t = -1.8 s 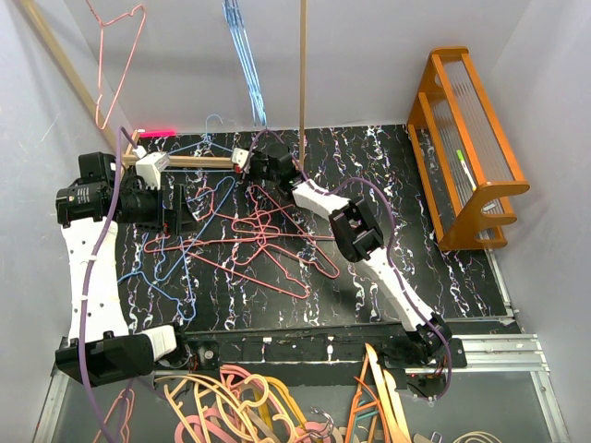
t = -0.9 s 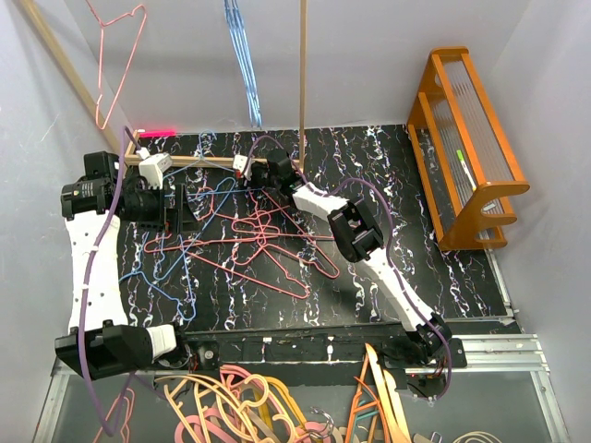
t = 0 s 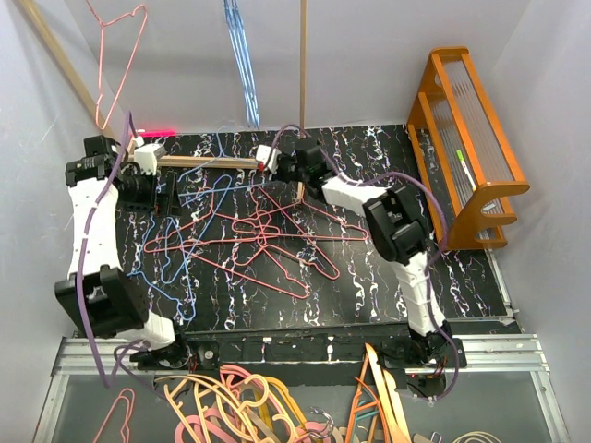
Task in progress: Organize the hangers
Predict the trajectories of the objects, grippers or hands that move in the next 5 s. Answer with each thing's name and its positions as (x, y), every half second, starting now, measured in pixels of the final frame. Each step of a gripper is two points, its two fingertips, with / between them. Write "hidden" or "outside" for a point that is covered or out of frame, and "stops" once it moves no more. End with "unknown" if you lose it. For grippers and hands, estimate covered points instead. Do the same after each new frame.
blue wire hanger: (222, 175) (231, 185) (233, 185) (235, 185) (235, 186) (179, 152) (143, 74) (148, 44) (186, 45) (209, 54) (214, 57)
robot's left gripper: (155, 211)/(183, 214) (141, 182)/(162, 185) (178, 201)/(191, 198) (195, 205)/(200, 202) (199, 204)/(200, 204) (152, 182)/(153, 182) (116, 122)/(117, 122) (114, 84)/(116, 84) (160, 82)/(162, 83) (160, 86)/(196, 106) (122, 164)/(161, 173)
robot's right gripper: (265, 168)/(265, 166) (282, 176)/(282, 173) (286, 174)/(287, 171) (288, 177)/(288, 174) (288, 182)/(289, 176) (287, 176)/(299, 143) (291, 174)/(309, 144) (289, 172)/(308, 143) (292, 180)/(311, 152) (304, 191)/(322, 164) (323, 220)/(332, 196)

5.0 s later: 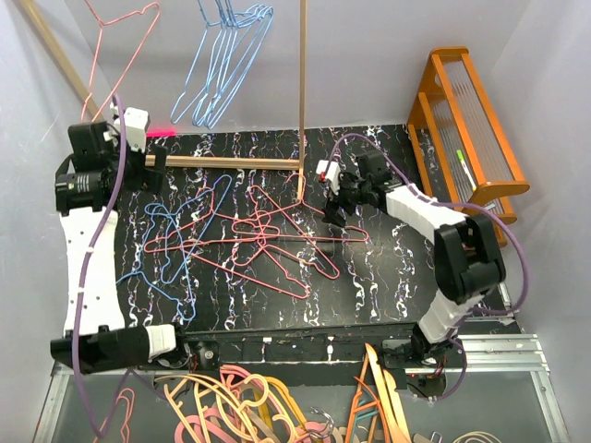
pink wire hanger: (300, 222) (300, 222) (300, 222) (300, 222) (302, 222) (311, 219) (310, 205) (324, 185) (344, 175) (345, 171) (339, 168)
robot's left gripper: (122, 169)/(162, 178) (140, 211)/(176, 219) (146, 216)/(181, 224) (148, 215)/(182, 224) (149, 215)/(183, 224) (161, 219)/(192, 228) (192, 211)/(214, 221) (211, 180)/(234, 192) (257, 165)/(287, 177) (307, 177)/(341, 181) (324, 188)/(359, 194)
robot's right gripper: (322, 219)/(330, 195) (301, 202)/(306, 182) (295, 189)/(305, 172) (295, 186)/(307, 171) (301, 179)/(302, 177) (302, 178)/(303, 177) (305, 157)/(306, 156) (320, 152)/(321, 151) (351, 127)/(353, 126) (358, 118)/(360, 117) (359, 115)/(362, 115)

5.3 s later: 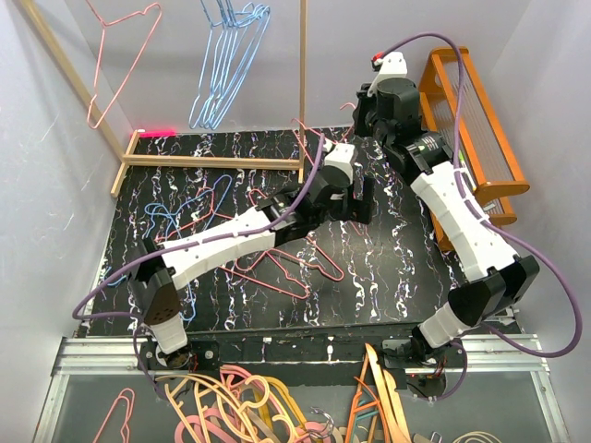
blue wire hanger: (222, 60) (226, 58) (237, 55) (226, 54) (228, 55) (232, 56) (233, 56) (226, 54) (231, 55) stops
pink wire hanger: (335, 166) (328, 163) (320, 159) (303, 182) (243, 198) (200, 198) (179, 144) (151, 71) (136, 49) (149, 52) (150, 53)
wooden clothes rack: (196, 115) (200, 115) (208, 114) stops
robot's left gripper: (338, 196)/(373, 203) (352, 208)/(362, 211) (319, 212)/(321, 214) (269, 211)/(270, 213) (198, 227)/(200, 228) (179, 227)/(181, 227) (165, 185)/(167, 186) (136, 101)/(138, 101) (118, 60)/(120, 60) (132, 79)/(134, 79) (113, 145)/(152, 146)
robot's right gripper: (356, 113)/(358, 113) (347, 116)/(349, 116) (341, 130)/(343, 130) (314, 127)/(345, 112) (336, 107)/(365, 86) (326, 128)/(349, 111) (328, 151)/(350, 134) (330, 155)/(352, 138) (330, 160)/(353, 144) (330, 164)/(352, 148) (304, 208)/(317, 183)

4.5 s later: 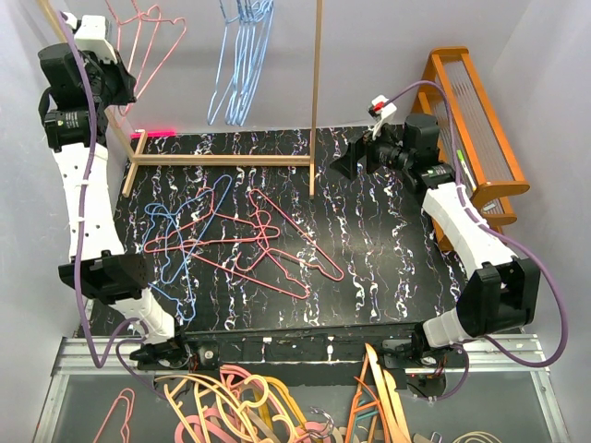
robot's left gripper: (132, 78)/(134, 78) (113, 143)/(151, 144) (150, 205)/(182, 207) (111, 205)/(148, 196) (111, 204)/(148, 195) (112, 205)/(148, 195) (112, 204)/(147, 192) (117, 205)/(150, 193) (118, 207)/(151, 195) (118, 209)/(151, 197) (146, 208)/(171, 199)
robot's right gripper: (330, 163)/(352, 147) (305, 208)/(318, 182) (293, 231)/(282, 201) (284, 247)/(264, 227) (271, 255)/(253, 239) (264, 240)/(250, 227) (277, 244)/(263, 233) (274, 251)/(262, 242) (269, 255)/(260, 250) (266, 256)/(263, 255) (265, 245)/(263, 244)

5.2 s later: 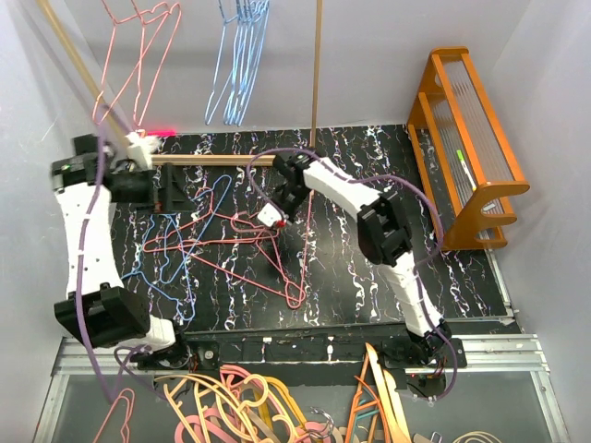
pink wire hanger: (289, 240) (296, 218) (302, 192) (286, 188) (250, 186) (200, 166) (147, 116) (135, 68) (157, 52) (159, 56) (160, 56)
robot's left gripper: (173, 210)/(196, 208) (210, 215)/(227, 215) (227, 227)/(243, 228) (238, 222)/(252, 224) (241, 210)/(242, 210) (170, 201)/(171, 202) (120, 161)/(122, 161) (103, 108)/(104, 108) (130, 79)/(132, 80) (126, 77)/(128, 78) (114, 142)/(154, 148)
robot's right gripper: (270, 230)/(268, 228) (291, 197)/(290, 195) (299, 175)/(299, 173) (296, 171)/(297, 169) (285, 184)/(290, 160) (278, 174)/(286, 145) (295, 170)/(306, 141) (295, 176)/(305, 147) (295, 176)/(305, 147) (296, 178)/(306, 148) (284, 200)/(290, 171)

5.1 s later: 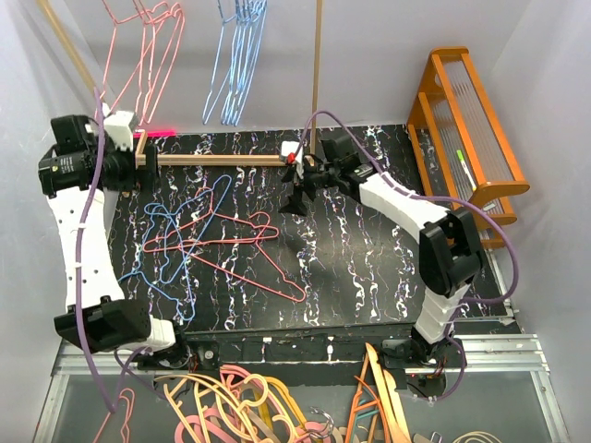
blue wire hanger: (187, 223) (187, 223) (187, 223) (187, 223) (186, 222) (185, 222) (169, 204) (149, 181) (131, 166) (110, 131) (112, 92)
robot's left gripper: (125, 180)/(161, 183) (136, 233)/(166, 227) (155, 244)/(173, 243) (158, 247)/(174, 246) (164, 260)/(177, 259) (169, 264)/(170, 264) (155, 227)/(156, 227) (125, 225)/(127, 225) (91, 229)/(93, 230) (55, 184)/(57, 186) (69, 110)/(71, 112)
robot's right gripper: (278, 210)/(282, 181) (268, 223)/(269, 197) (257, 240)/(258, 214) (256, 234)/(258, 207) (255, 236)/(257, 209) (254, 239)/(255, 211) (257, 237)/(259, 208) (260, 216)/(265, 185) (265, 216)/(272, 187) (261, 211)/(270, 184) (266, 205)/(272, 181)

